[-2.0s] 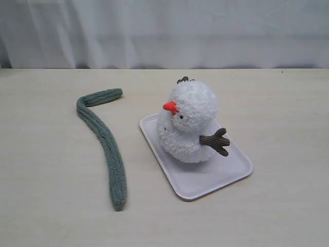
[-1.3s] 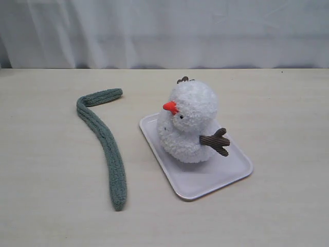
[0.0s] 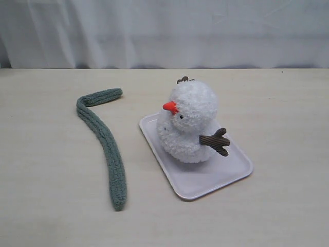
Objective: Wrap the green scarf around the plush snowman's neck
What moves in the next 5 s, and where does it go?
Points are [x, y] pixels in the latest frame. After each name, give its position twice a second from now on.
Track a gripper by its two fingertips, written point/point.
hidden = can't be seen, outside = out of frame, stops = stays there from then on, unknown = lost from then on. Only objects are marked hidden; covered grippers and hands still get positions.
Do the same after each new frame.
green knitted scarf: [105, 138] [105, 138] [105, 138] [105, 138] [105, 138] [111, 151] [107, 145] [155, 83] [184, 59] [190, 83] [165, 88]
robot's left gripper: outside outside/[40, 133] [40, 126]/[76, 126] [78, 127]/[110, 125] [92, 127]/[116, 124] [108, 141]/[109, 141] [104, 115]/[104, 115] [132, 30]/[133, 30] [197, 8]/[198, 9] [201, 71]/[202, 71] [195, 39]/[196, 39]

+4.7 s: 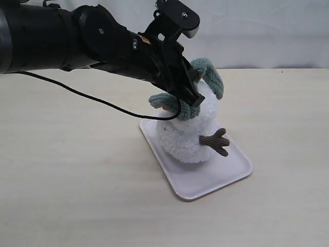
green knitted scarf: [192, 93] [146, 85] [100, 76] [83, 81] [154, 121] [165, 121] [172, 119] [174, 118] stops
robot's left gripper: [197, 76]/[197, 76] [191, 16]/[191, 16] [119, 5]/[120, 5] [91, 47]/[91, 47] [165, 77]/[166, 77] [195, 71]/[195, 72] [194, 78]/[211, 82] [194, 69]/[220, 80] [156, 56]/[181, 75] [184, 84]/[203, 107] [195, 89]/[210, 105]

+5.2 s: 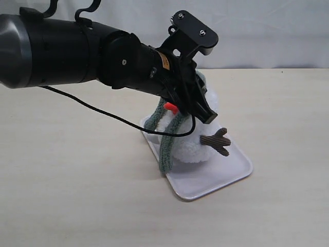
green knitted scarf: [175, 116] [175, 116] [175, 116] [176, 116] [177, 114] [179, 109] [182, 108] [185, 109] [187, 109] [183, 112] [183, 115]
white plush snowman: [190, 123] [190, 123] [190, 123] [190, 123] [190, 123] [190, 123] [189, 123] [189, 123] [188, 122] [183, 122] [181, 121]
robot's left gripper: [202, 90]/[207, 95] [210, 80]/[210, 80] [188, 84]/[205, 104] [178, 106]/[192, 128] [188, 115]/[190, 118] [195, 101]/[195, 101] [204, 81]/[205, 82] [229, 88]/[230, 89] [214, 107]/[229, 127] [206, 115]/[219, 137] [198, 103]/[214, 137]

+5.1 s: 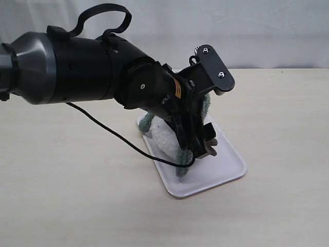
robot's left gripper: [196, 106]/[212, 141] [186, 116]/[200, 151] [172, 101]/[184, 133] [147, 105]/[147, 106] [128, 60]/[128, 60] [49, 30]/[49, 30] outside outside outside outside outside

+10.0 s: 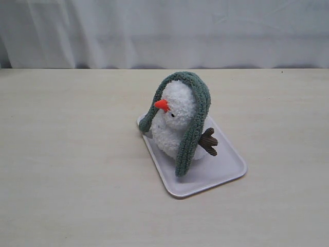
robot's right gripper: outside outside outside outside outside outside outside outside outside [309, 82]/outside [235, 77]/[261, 78]

